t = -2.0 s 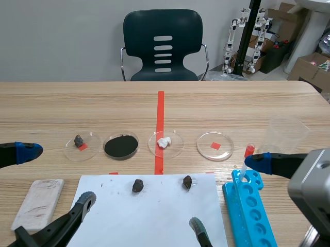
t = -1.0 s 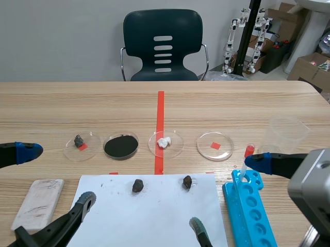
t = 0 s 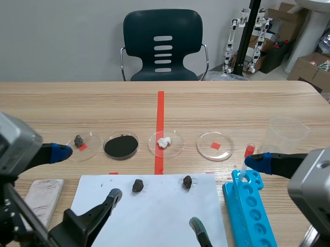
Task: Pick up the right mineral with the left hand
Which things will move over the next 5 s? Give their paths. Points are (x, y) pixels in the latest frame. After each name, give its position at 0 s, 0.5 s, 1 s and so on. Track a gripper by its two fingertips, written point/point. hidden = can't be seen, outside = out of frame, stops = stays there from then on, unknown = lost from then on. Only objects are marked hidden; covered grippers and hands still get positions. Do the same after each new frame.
robot's left gripper: (67, 155)/(111, 189) (127, 148)/(167, 172) (146, 151)/(186, 165) (164, 164)/(205, 175) (165, 165)/(204, 176) (164, 170)/(203, 181) (163, 172)/(202, 183) (163, 172)/(202, 183) (163, 172)/(202, 183) (171, 174)/(194, 181) (177, 178)/(187, 181)

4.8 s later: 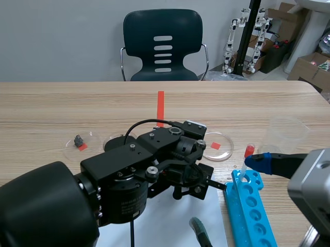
dark brown mineral: hidden hidden hidden hidden hidden (100, 140) (91, 163) (89, 169) stops
robot's left gripper: (175, 175)/(191, 180) (179, 179)/(185, 180) (177, 173)/(183, 174) (162, 140)/(167, 142) (134, 136)/(140, 140) (91, 135)/(98, 142) (86, 162)/(92, 169) stops

